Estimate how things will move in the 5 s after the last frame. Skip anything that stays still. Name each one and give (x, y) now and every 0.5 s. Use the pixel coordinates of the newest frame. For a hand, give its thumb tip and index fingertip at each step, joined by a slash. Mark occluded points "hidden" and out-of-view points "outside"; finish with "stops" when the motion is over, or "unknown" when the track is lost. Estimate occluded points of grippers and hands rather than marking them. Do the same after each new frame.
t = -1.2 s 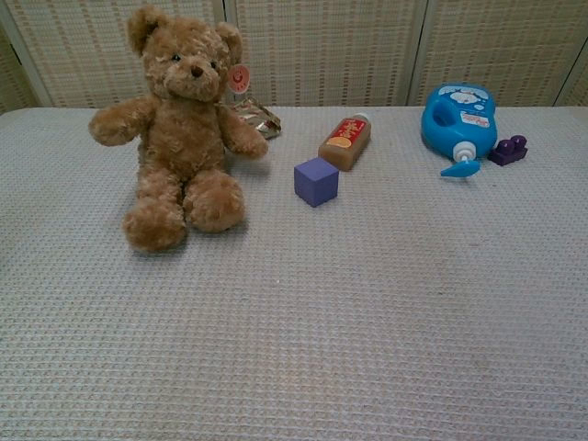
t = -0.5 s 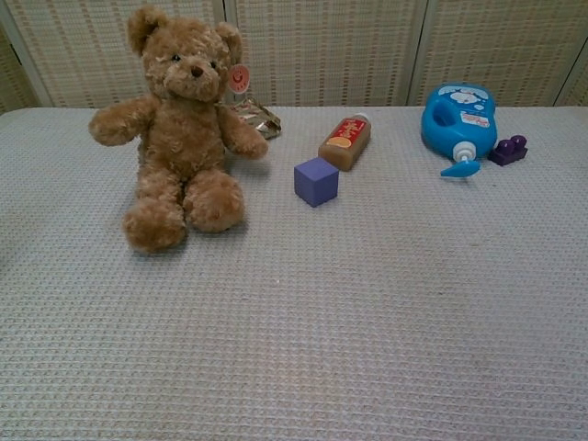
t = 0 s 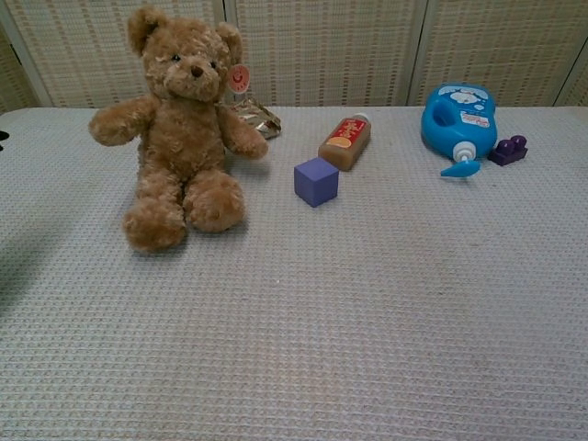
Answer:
five-fingered robot hand: (0, 223)/(8, 136) (65, 185)/(63, 114) (112, 160)/(98, 99) (138, 147)/(120, 93) (140, 138)/(128, 102) (135, 129)/(127, 105) (138, 141)/(131, 119) (141, 150)/(135, 128) (144, 147)/(138, 126) (124, 160)/(124, 123) (65, 190)/(81, 113)

